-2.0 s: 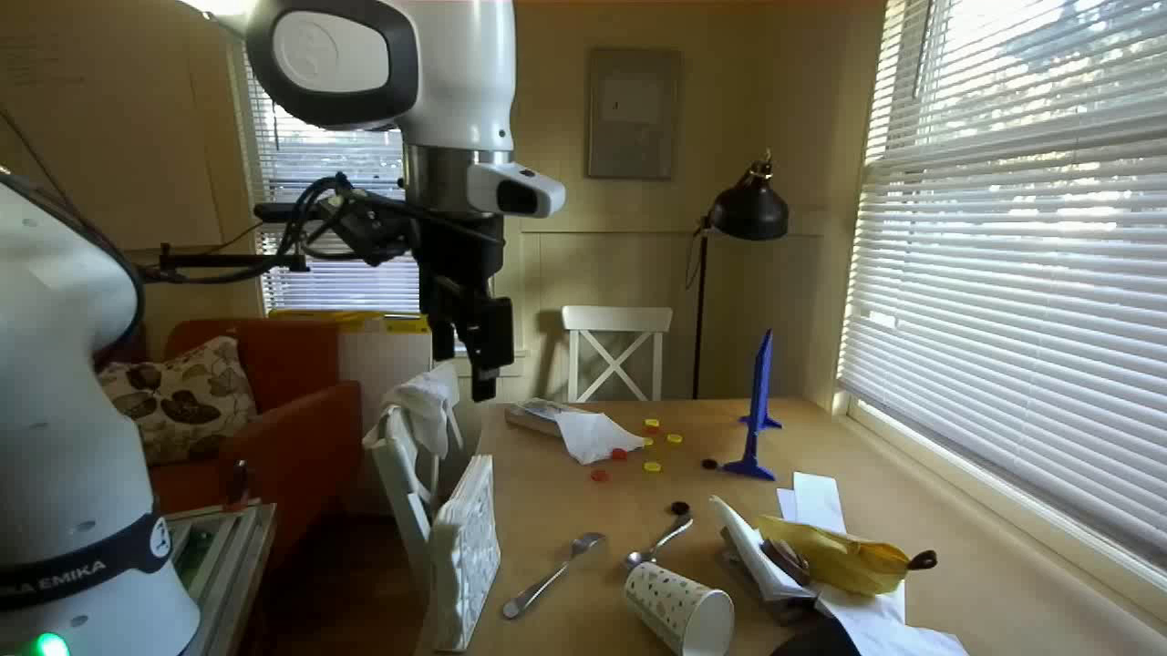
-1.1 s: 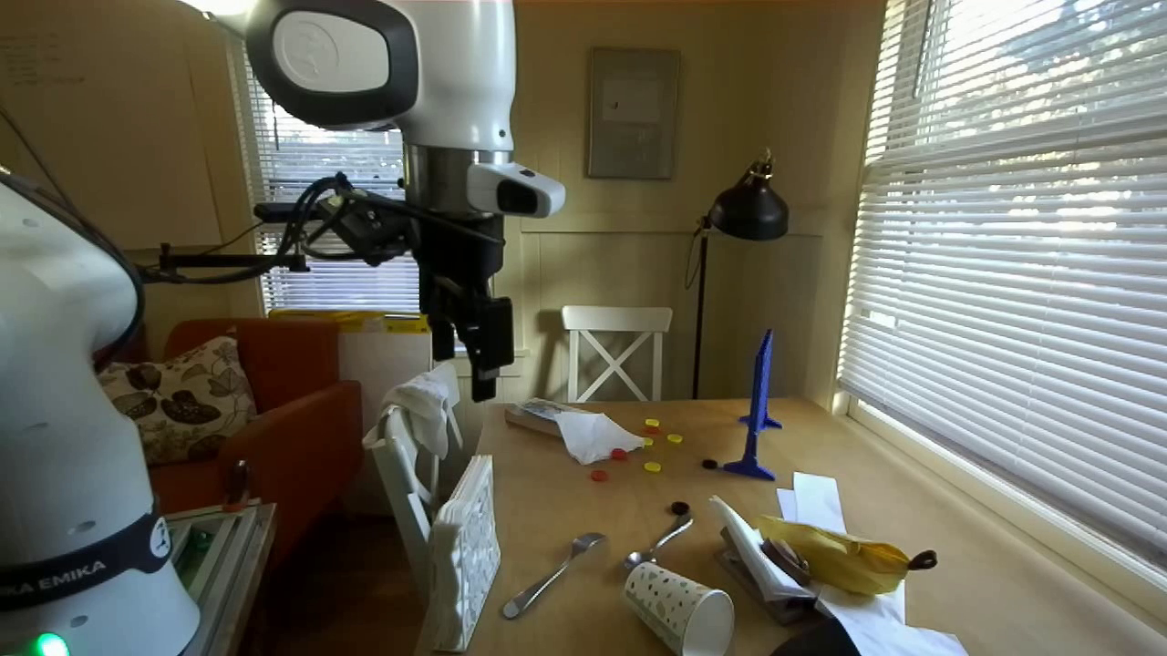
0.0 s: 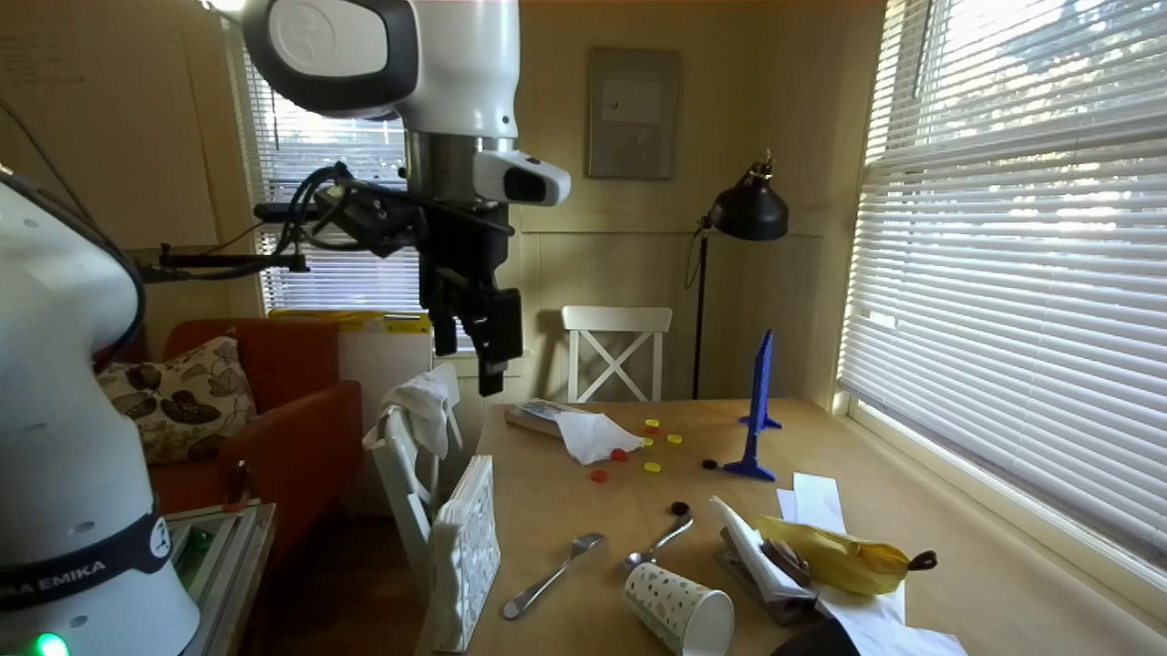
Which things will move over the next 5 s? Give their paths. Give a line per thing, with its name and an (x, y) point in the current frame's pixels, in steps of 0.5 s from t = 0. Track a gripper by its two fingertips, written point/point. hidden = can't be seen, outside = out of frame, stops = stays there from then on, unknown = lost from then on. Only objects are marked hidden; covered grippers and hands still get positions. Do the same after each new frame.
gripper: (490, 393)/(450, 357) (521, 367)/(458, 325) (647, 396)/(583, 343) (672, 445)/(608, 381) (686, 455)/(621, 387) (730, 498)/(667, 422) (743, 572)/(703, 481) (744, 588)/(720, 502) (726, 618)/(713, 532) (723, 618)/(715, 535) (720, 605)/(716, 545)

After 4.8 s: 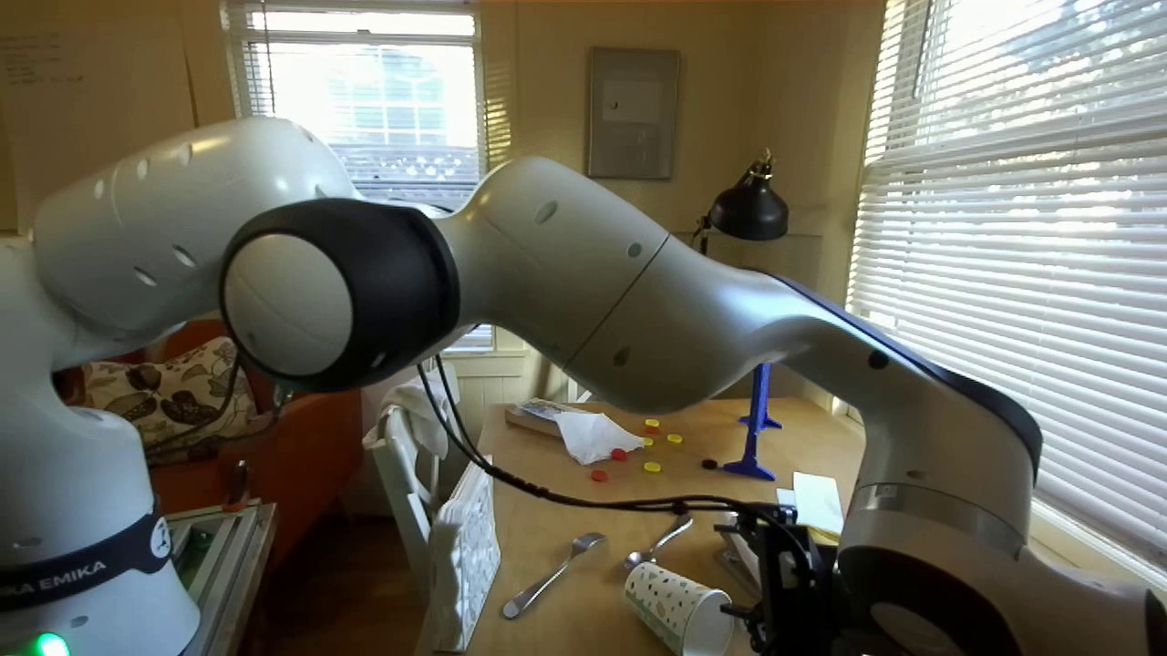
speckled paper cup: (678, 609) (677, 607) (674, 608) (672, 610) (671, 610) (671, 610) (682, 596) (718, 541) (792, 520) (834, 527) (833, 527)
white paper sheets: (850, 576) (850, 576) (850, 576) (850, 576) (850, 576) (850, 576) (850, 576) (850, 576) (854, 572) (846, 559) (841, 554)
gripper: (722, 613)/(717, 537) (720, 594)/(720, 562) (736, 586)/(736, 585) (735, 600)/(738, 573) (696, 629)/(710, 561) (689, 616)/(698, 575) (696, 592)/(697, 589) (733, 493)/(732, 491) (784, 488)/(783, 486) (844, 493)/(843, 492) (828, 486)/(827, 484)

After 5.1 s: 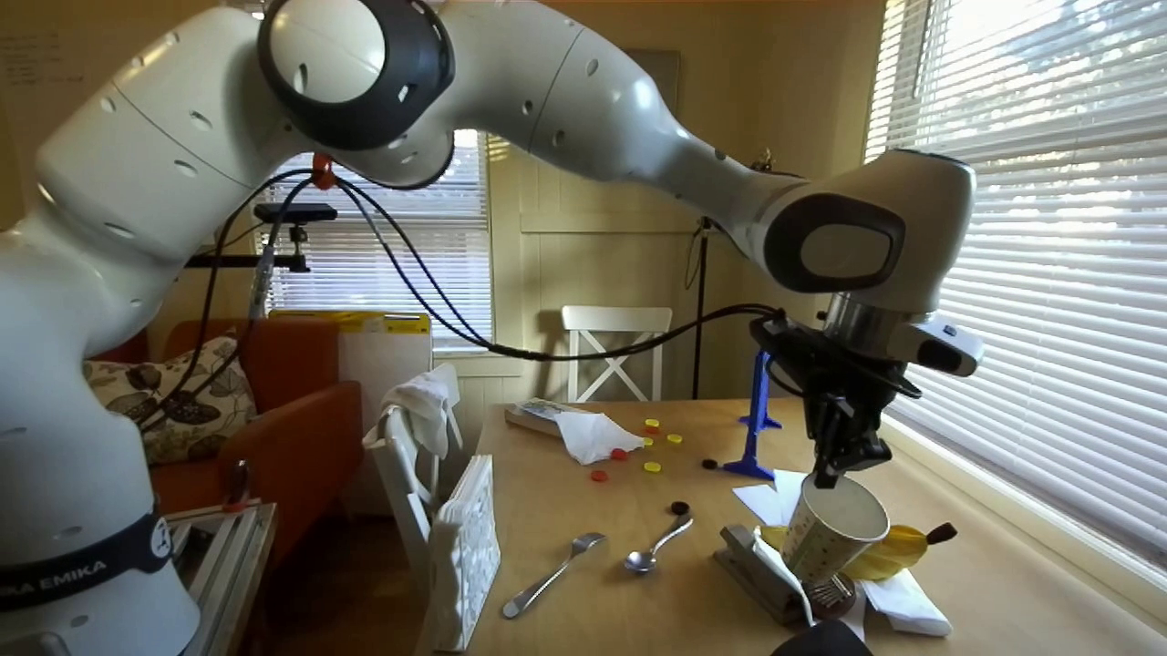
speckled paper cup: (831, 528) (784, 535) (765, 537) (732, 548) (712, 560) stops
gripper: (823, 489)/(822, 487) (778, 494)/(777, 493) (762, 496)/(761, 495) (724, 506)/(723, 505) (712, 521)/(710, 517) (714, 521)/(701, 501) (719, 479)/(683, 456) (739, 503)/(690, 479) (738, 505)/(689, 482) (717, 509)/(669, 494) (717, 512)/(670, 500)

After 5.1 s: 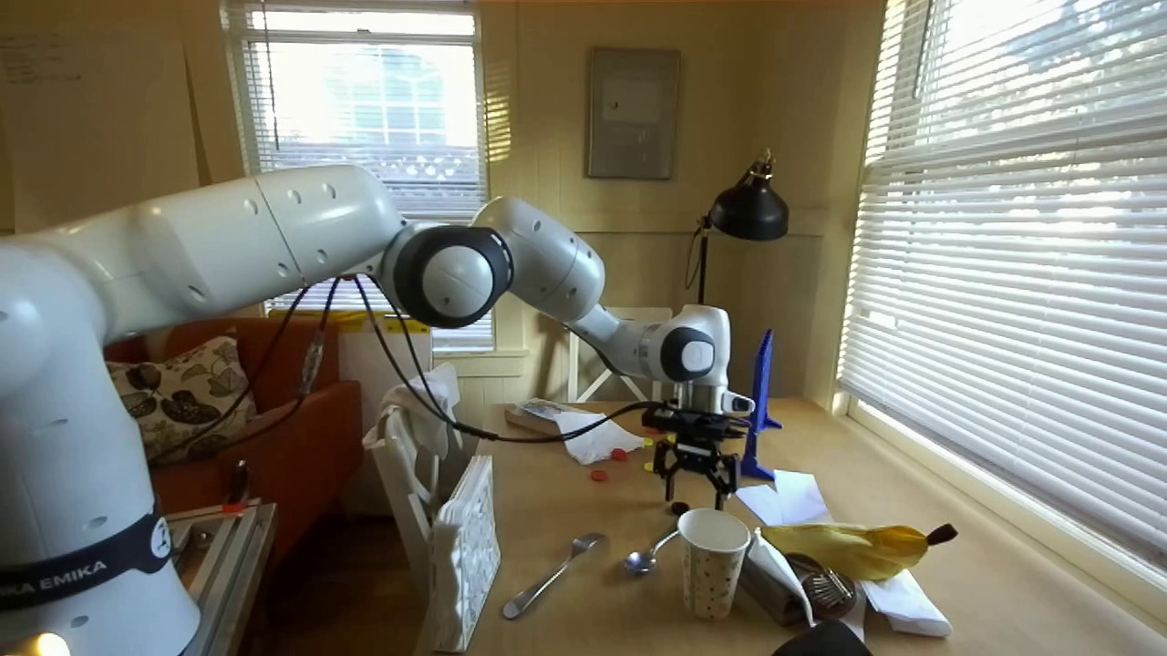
black game disc: (678, 508) (680, 508) (683, 505) (686, 490) (686, 458) (686, 429) (689, 437) (701, 465) (705, 500) (715, 512) hidden
gripper: (718, 513)/(672, 501) (706, 513)/(675, 504) (693, 508)/(676, 503) (704, 489)/(688, 485) (711, 455)/(698, 451) (702, 431)/(693, 426) (706, 440)/(698, 434) (717, 471)/(712, 465) (720, 510)/(716, 501) (736, 521)/(732, 511) (732, 517)/(725, 501)

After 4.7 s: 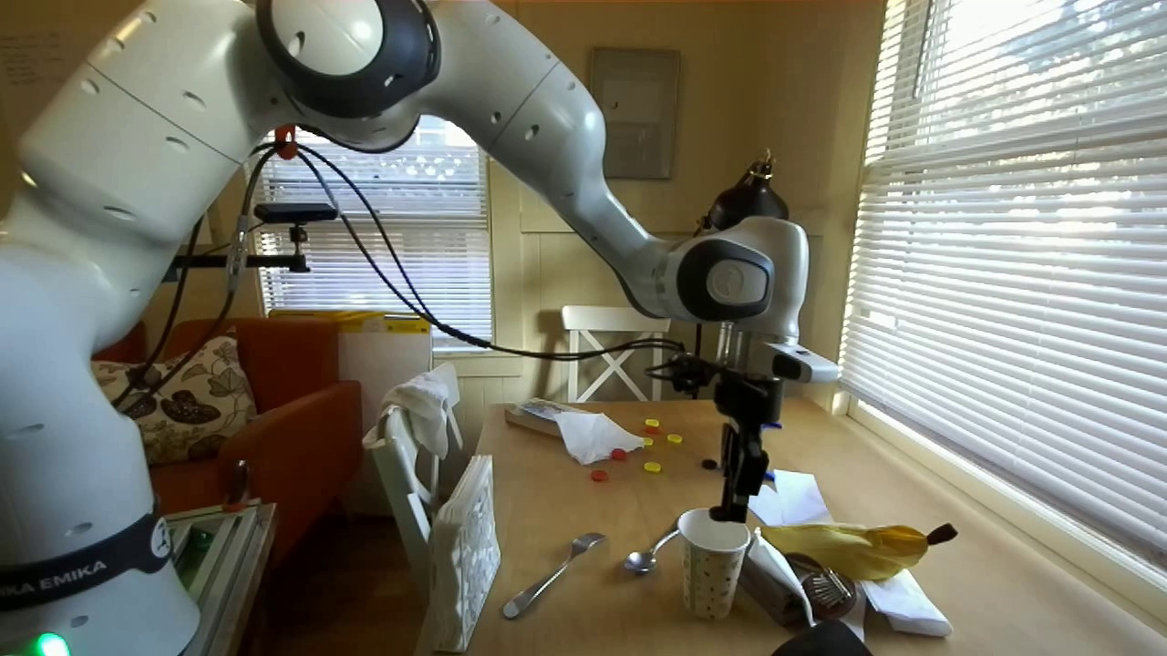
gripper: (737, 521)/(733, 510) (728, 506)/(717, 484) (700, 469)/(670, 446) (690, 463)/(658, 442) (695, 465)/(653, 448) (689, 478)/(641, 466) (682, 476)/(633, 465) (667, 480)/(625, 466) (657, 471)/(622, 463) (682, 467)/(646, 458) (686, 464)/(649, 456)

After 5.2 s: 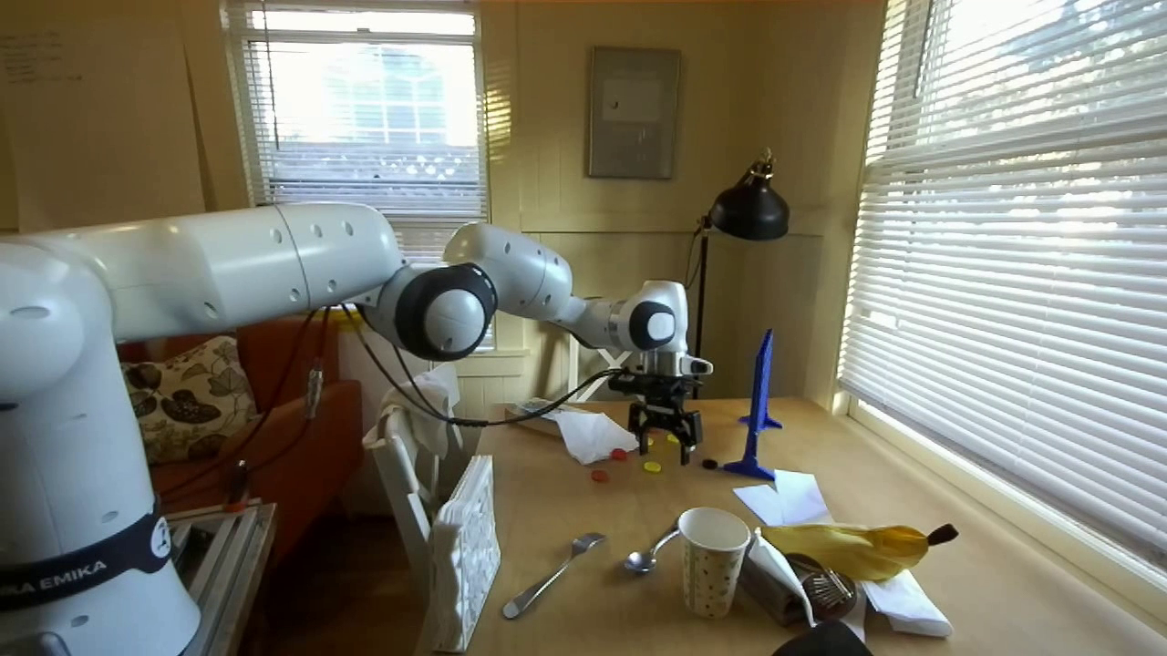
gripper: (684, 463)/(646, 455) (672, 467)/(634, 456) (669, 475)/(632, 463) (666, 477)/(633, 466) (661, 476)/(644, 472) (672, 470)/(636, 464) (677, 469)/(636, 462) (678, 467)/(638, 461) (678, 468)/(637, 461) (667, 473)/(638, 466) (661, 472)/(646, 468)

